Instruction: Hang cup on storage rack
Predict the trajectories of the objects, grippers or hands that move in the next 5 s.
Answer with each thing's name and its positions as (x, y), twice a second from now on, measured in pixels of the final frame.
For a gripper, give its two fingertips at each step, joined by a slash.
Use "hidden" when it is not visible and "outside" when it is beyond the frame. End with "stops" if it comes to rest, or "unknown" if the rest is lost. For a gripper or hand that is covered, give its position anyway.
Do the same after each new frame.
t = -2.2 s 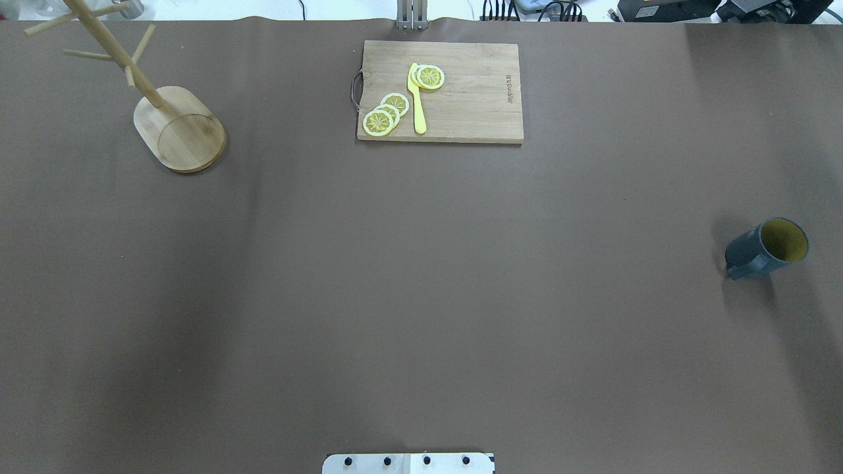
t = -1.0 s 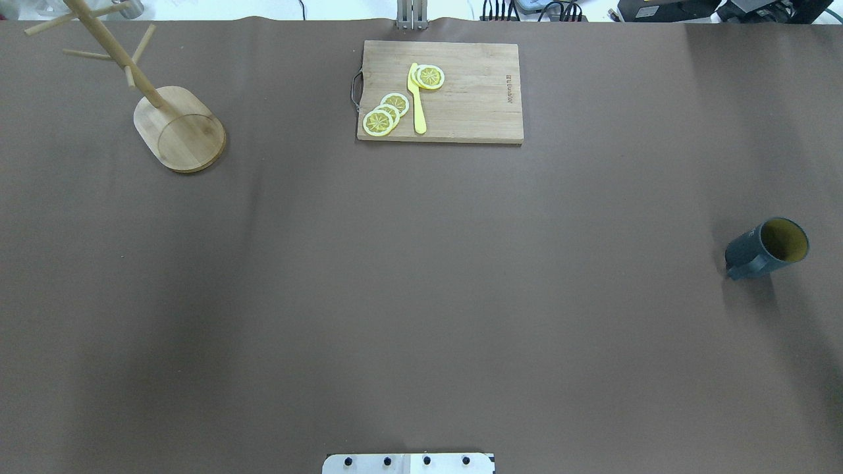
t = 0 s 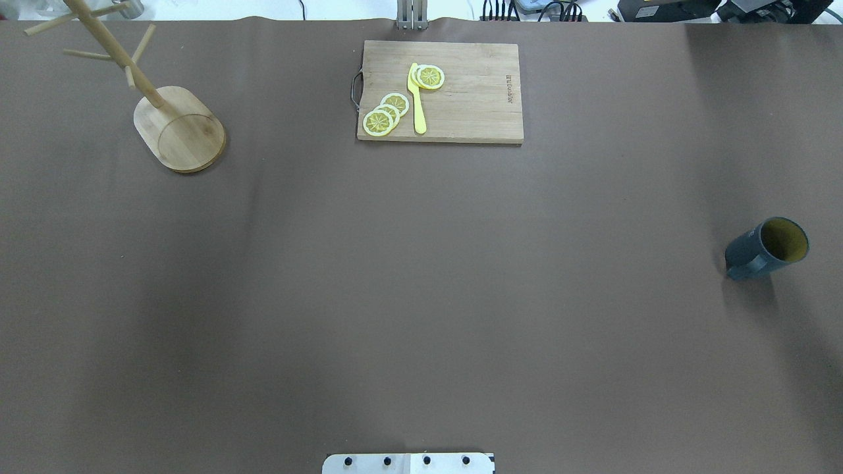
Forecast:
blue mug with yellow interior: (765, 249) (765, 249) (765, 249) (765, 249) (765, 249) (766, 248) (767, 248) (765, 242) (753, 220) (713, 197) (630, 202)
robot's right gripper: outside outside (781, 207)/(823, 196) (763, 210)/(804, 201) (784, 236)/(826, 228) (776, 246)/(817, 236) (779, 245)/(804, 239) (783, 235)/(785, 235) (773, 220)/(776, 220) (741, 202)/(743, 203) (653, 197)/(655, 198)

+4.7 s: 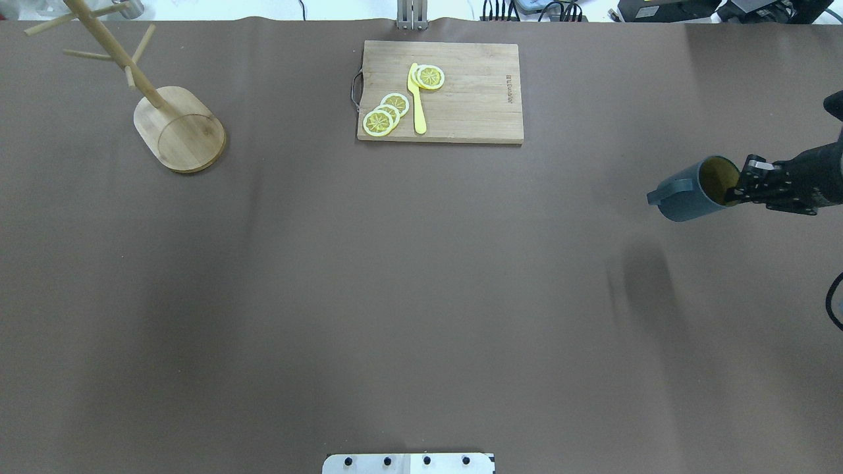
blue mug with yellow interior: (697, 190) (594, 208) (491, 227) (434, 235) (416, 244) stops
robot's left gripper: outside outside outside outside outside outside outside outside (67, 134)/(105, 162) (178, 175)/(213, 206) (268, 204)/(303, 236)
robot's right gripper: (718, 198)/(720, 199) (609, 204)/(611, 205) (514, 242)/(516, 244) (441, 248)/(442, 250) (422, 255)/(424, 259) (413, 240)/(427, 264) (441, 190)/(479, 232) (530, 164)/(580, 192) (660, 144)/(718, 155) (810, 152)/outside outside

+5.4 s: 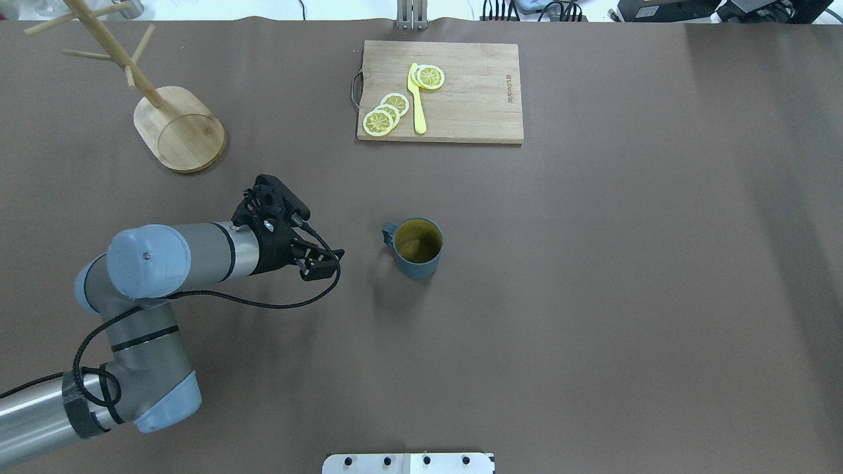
blue mug with yellow interior: (416, 248) (416, 248) (416, 248) (416, 248) (416, 248) (416, 247) (416, 246) (417, 234) (395, 193) (345, 142) (302, 81)
robot's left gripper: (306, 219)/(338, 252) (338, 228)/(368, 259) (353, 229)/(379, 255) (367, 229)/(389, 250) (376, 231)/(392, 244) (383, 232)/(394, 240) (389, 234)/(393, 237) (391, 227)/(393, 228) (378, 192)/(380, 193) (321, 157)/(322, 156) (288, 122)/(289, 120)

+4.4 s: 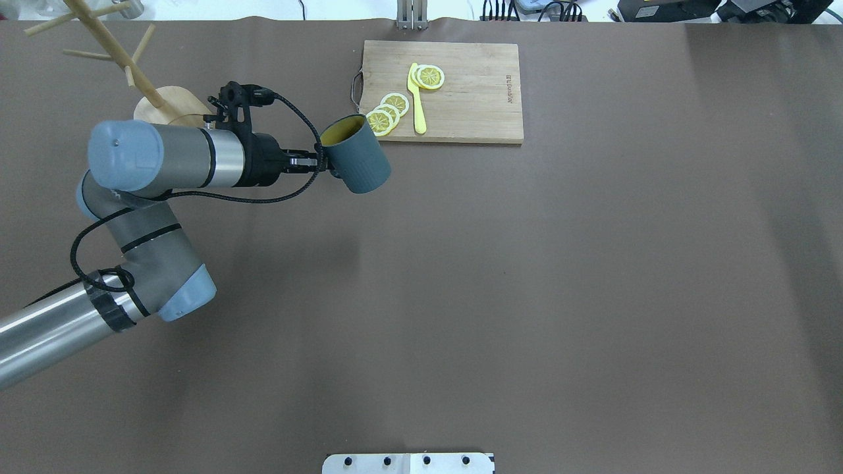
blue mug with yellow interior: (354, 154) (311, 94) (267, 33) (231, 16) (198, 11) (165, 6) (145, 13) (136, 22) (132, 26) stops
robot's left gripper: (332, 163)/(333, 163) (294, 133)/(295, 132) (270, 78)/(271, 75) (248, 46)/(248, 44) (225, 43)/(223, 40) (198, 42)/(197, 40) (179, 49)/(178, 47) (170, 60)/(169, 57) (165, 65)/(164, 63) stops

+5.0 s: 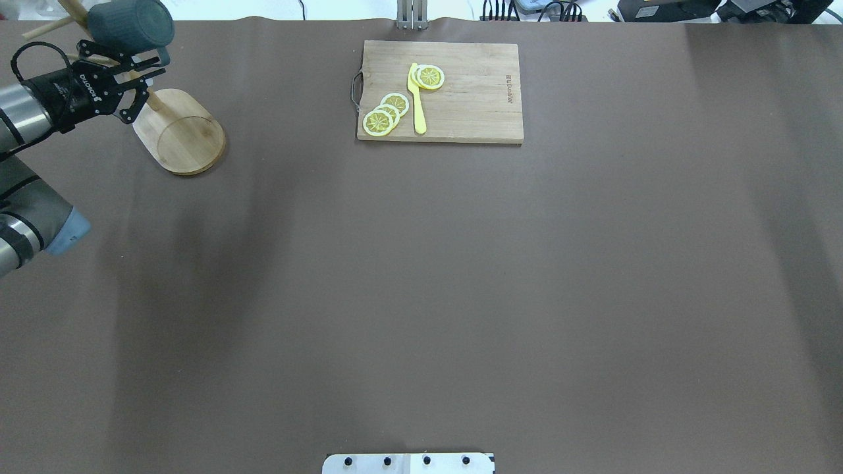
robot's left gripper: (163, 68)/(160, 62) (169, 89)/(144, 42) (165, 89)/(135, 35) (148, 110)/(118, 51) (134, 146)/(113, 92) (95, 150)/(87, 119) (42, 123)/(53, 122) outside/(10, 104) outside outside outside

